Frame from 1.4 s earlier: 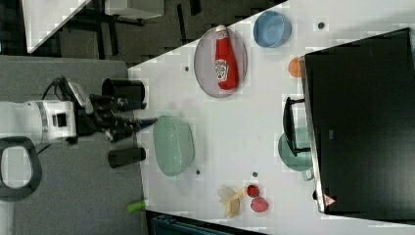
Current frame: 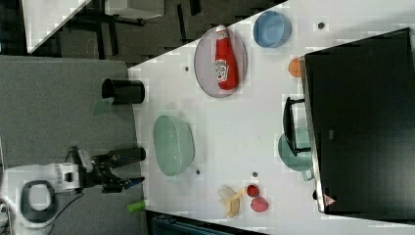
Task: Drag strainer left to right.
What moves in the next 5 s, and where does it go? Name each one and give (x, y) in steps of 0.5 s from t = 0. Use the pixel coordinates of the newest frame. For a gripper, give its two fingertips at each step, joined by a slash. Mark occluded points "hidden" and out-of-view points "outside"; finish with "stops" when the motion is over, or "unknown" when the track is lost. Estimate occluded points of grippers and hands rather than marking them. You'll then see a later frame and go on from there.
green oval strainer: (174, 145) (174, 145) (175, 145) (176, 146) (181, 144) (188, 142) (199, 139) (211, 137) (226, 137) (240, 136) (247, 135)
black robot gripper: (142, 155)/(145, 179) (155, 148)/(160, 169) (167, 142)/(172, 166) (179, 135)/(183, 163) (183, 132)/(188, 159) (192, 129)/(196, 157) (204, 126)/(208, 155) (218, 123)/(222, 153) (236, 122)/(238, 154) (253, 121)/(255, 154) (263, 125)/(264, 156)

